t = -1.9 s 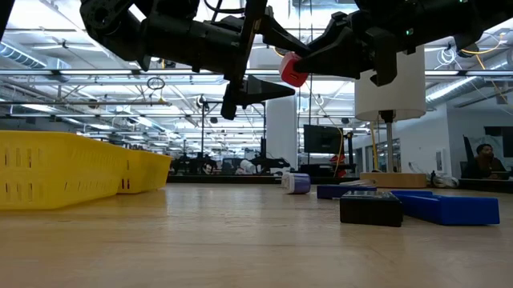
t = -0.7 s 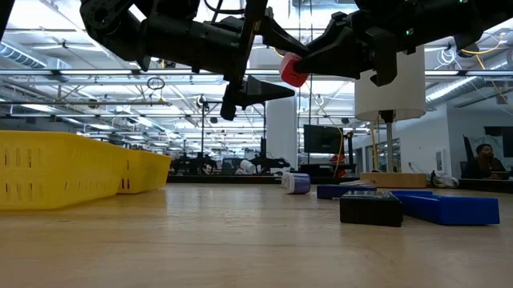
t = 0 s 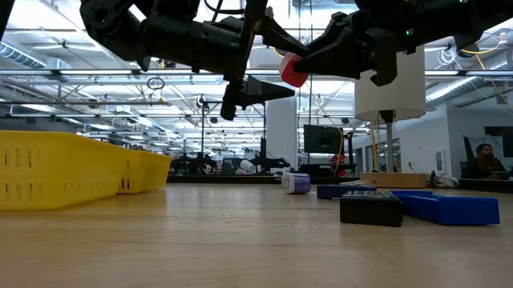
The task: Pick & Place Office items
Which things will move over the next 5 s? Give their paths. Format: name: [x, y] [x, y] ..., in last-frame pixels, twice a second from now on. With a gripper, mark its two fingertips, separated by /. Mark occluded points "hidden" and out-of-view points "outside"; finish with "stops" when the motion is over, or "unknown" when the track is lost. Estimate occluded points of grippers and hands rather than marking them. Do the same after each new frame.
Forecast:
red USB charger: [294, 70] [294, 71] [294, 72] [295, 75] [273, 81] [230, 92] [163, 111] [119, 125] [111, 130] hidden hidden
robot's left gripper: [295, 91]/[311, 54] [296, 88]/[309, 58] [299, 84]/[308, 61] [300, 83]/[308, 63] [296, 74]/[301, 54] [232, 83]/[241, 72] [138, 136]/[147, 125] [126, 129]/[131, 118] [120, 136]/[126, 125] [119, 138]/[128, 122] [123, 133]/[132, 114]
robot's right gripper: [297, 67]/[295, 61] [297, 67]/[295, 61] [298, 69]/[295, 62] [296, 63]/[294, 58] [297, 38]/[297, 41] [317, 20]/[314, 28] stops

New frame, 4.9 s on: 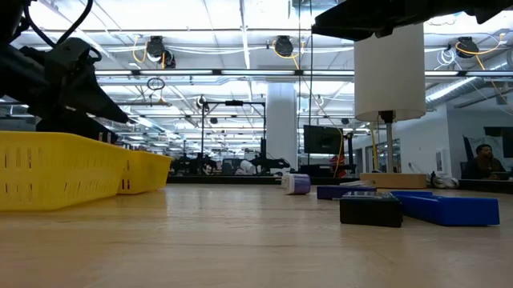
purple and white plug adapter: [296, 183] [296, 183] [296, 183] [295, 183] [295, 184] [294, 184] [294, 184] [295, 184] [295, 184] [294, 177] [293, 169]
robot's left gripper: [120, 137]/[129, 119] [142, 69]/[140, 42] [149, 42]/[148, 15] [149, 44]/[148, 16] [149, 45]/[148, 19] stops
robot's right gripper: [317, 23]/[314, 31] [314, 47]/[311, 60] [294, 122]/[291, 128] [295, 173]/[292, 171] [299, 178]/[295, 180] [298, 180]/[296, 181] [300, 183]/[298, 183] stops

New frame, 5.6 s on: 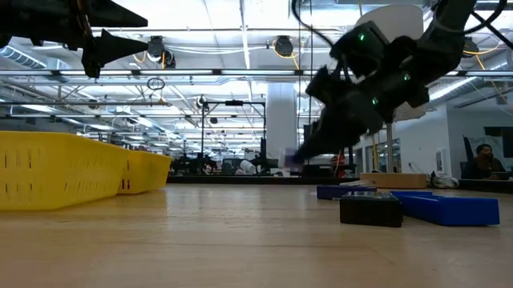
purple and white plug adapter: [291, 159] [285, 102] [279, 46] [278, 15] [281, 7] [281, 7] [280, 10] [279, 13] [278, 14] [276, 14] [258, 17]
robot's left gripper: [149, 44]/[148, 22] [156, 53]/[156, 31] [175, 67]/[170, 49] [237, 41]/[242, 25] [261, 31]/[266, 36] [273, 13]/outside [275, 17]/outside [289, 21]/outside [286, 15]/outside [285, 15]/[292, 1] [268, 8]/outside
robot's right gripper: [296, 155]/[294, 157] [290, 71]/[284, 77] [287, 48]/[281, 54] [288, 7]/[281, 17] outside/[285, 13] outside/[284, 8] [286, 5]/[280, 16] [287, 11]/[281, 20] [286, 11]/[280, 20] [287, 15]/[280, 26] [285, 27]/[278, 42]

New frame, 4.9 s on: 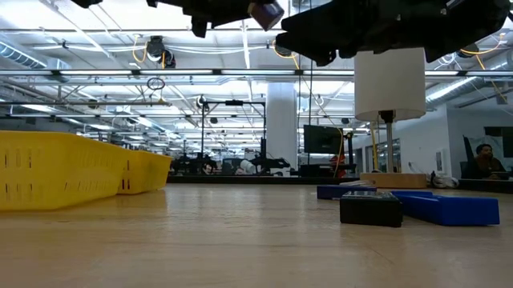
purple and white plug adapter: [266, 13] [225, 33] [172, 83] [147, 124] [148, 140] [150, 150] [155, 150] stops
robot's left gripper: [269, 6]/outside [248, 15]/[253, 5] [171, 76]/[175, 71] [151, 125]/[157, 121] [150, 137]/[161, 131] [155, 137]/[164, 128] [162, 131]/[167, 123] [165, 89]/[163, 78] [160, 74]/[154, 56] [161, 79]/[155, 58] [161, 79]/[155, 59]
robot's right gripper: [285, 26]/[278, 41] [300, 24]/[292, 41] [316, 24]/[308, 40] [315, 22]/[307, 38] [314, 22]/[307, 38] [314, 22]/[307, 38] [315, 24]/[308, 39] [348, 17]/[328, 44] [341, 78]/[326, 95] [356, 199]/[353, 193] [351, 205]/[350, 201]

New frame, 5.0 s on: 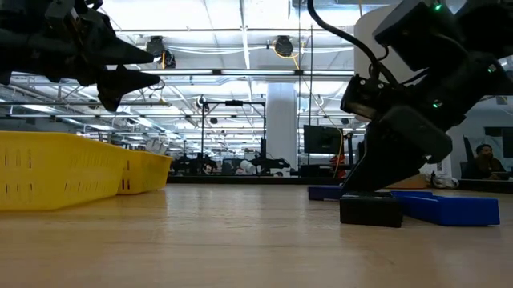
flat dark blue box: [337, 193] [342, 190] [309, 102] [300, 78] [299, 76] [299, 76] [299, 77] [289, 68] [250, 44] [160, 23] [77, 39]
robot's left gripper: [161, 79]/[155, 59] [161, 80]/[156, 60] [163, 91]/[161, 66] [229, 77]/[234, 44] [285, 88]/[300, 50] [287, 91]/[300, 62] [291, 82]/[296, 68] [291, 74]/[294, 66] [249, 43]/[251, 36] [162, 19]/[159, 11] [76, 32]/[64, 21]
robot's right gripper: [351, 205]/[350, 201] [348, 190]/[343, 186] [311, 104]/[309, 100] [303, 87]/[303, 81] [303, 85]/[303, 79] [303, 84]/[303, 78] [303, 85]/[303, 78] [303, 79]/[304, 76] [338, 41]/[335, 52] [357, 37]/[354, 50] [359, 40]/[353, 54]

